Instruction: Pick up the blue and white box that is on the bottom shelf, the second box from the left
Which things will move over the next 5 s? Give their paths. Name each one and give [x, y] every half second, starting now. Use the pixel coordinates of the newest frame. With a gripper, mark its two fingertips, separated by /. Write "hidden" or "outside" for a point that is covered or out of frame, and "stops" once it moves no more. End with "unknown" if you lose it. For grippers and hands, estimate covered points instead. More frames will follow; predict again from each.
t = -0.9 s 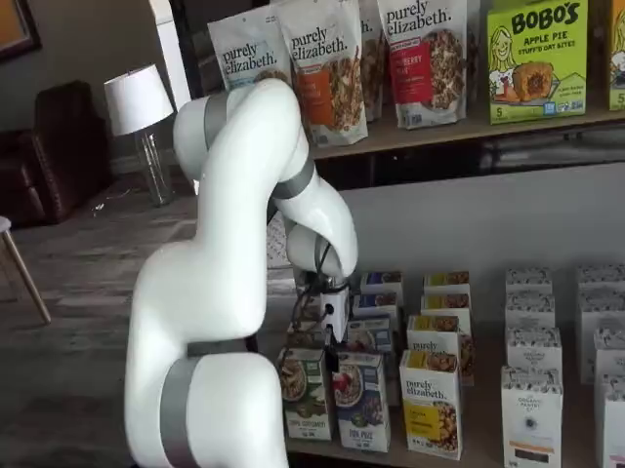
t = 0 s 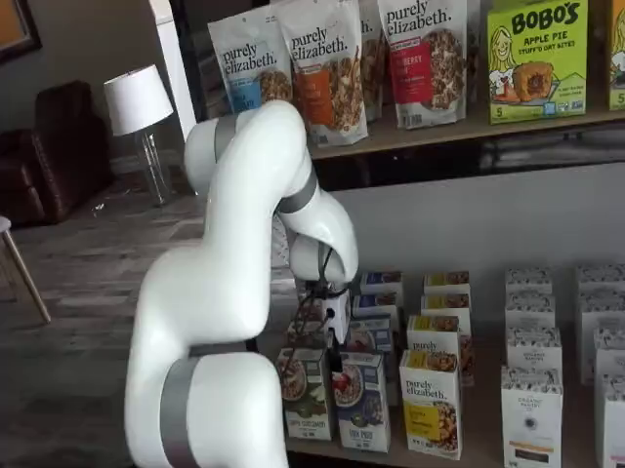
blue and white Flax Plus box: [360, 402] [360, 402] [360, 402] [360, 402] [360, 402] [360, 402] [360, 402] [360, 402] [354, 405] [347, 408] [340, 411]
gripper: [336, 367]/[343, 338] [344, 370]/[350, 341] [350, 374]/[356, 346] [353, 379]/[359, 352] [354, 379]/[360, 356] [355, 377]/[360, 357] [355, 377]/[359, 360] [354, 378]/[357, 363] [348, 380]/[352, 364] [343, 383]/[347, 367] [334, 385]/[339, 369]

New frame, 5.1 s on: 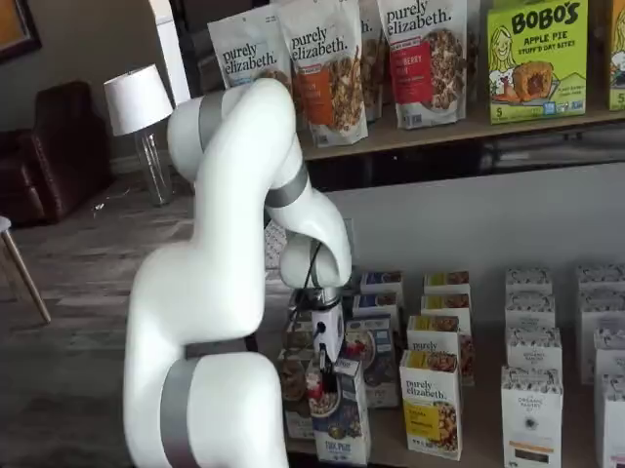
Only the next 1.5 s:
blue and white Flax Plus box: [339, 411] [326, 407] [313, 398] [305, 386]
gripper: [331, 385]/[336, 369] [318, 380]/[324, 363] [306, 371]/[312, 354] [295, 359]/[301, 341]

